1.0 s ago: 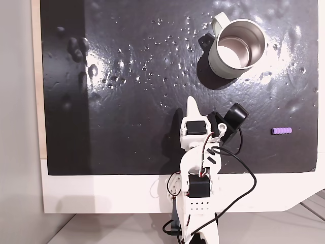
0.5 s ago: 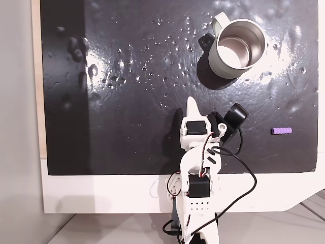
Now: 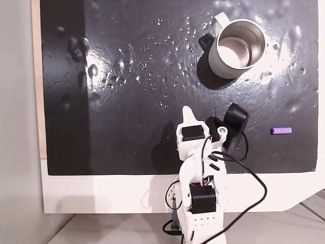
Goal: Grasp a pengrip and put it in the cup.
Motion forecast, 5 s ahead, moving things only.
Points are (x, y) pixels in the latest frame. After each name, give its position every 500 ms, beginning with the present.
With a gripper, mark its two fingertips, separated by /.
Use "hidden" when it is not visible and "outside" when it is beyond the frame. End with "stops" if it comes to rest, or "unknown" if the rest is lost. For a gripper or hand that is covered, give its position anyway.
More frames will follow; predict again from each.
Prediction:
purple pen grip: (282, 131) (282, 131) (282, 131) (282, 131) (282, 131) (282, 131) (282, 132) (289, 136) (304, 130) (279, 99) (253, 69)
gripper: (190, 108)/(190, 108) (212, 132)/(212, 126) (254, 136)/(255, 124) (290, 142)/(294, 129) (291, 144)/(295, 124) (287, 143)/(289, 126) (282, 138)/(283, 127) (291, 136)/(291, 135) (319, 136)/(319, 135) (300, 92)/(300, 91) (253, 65)/(253, 64)

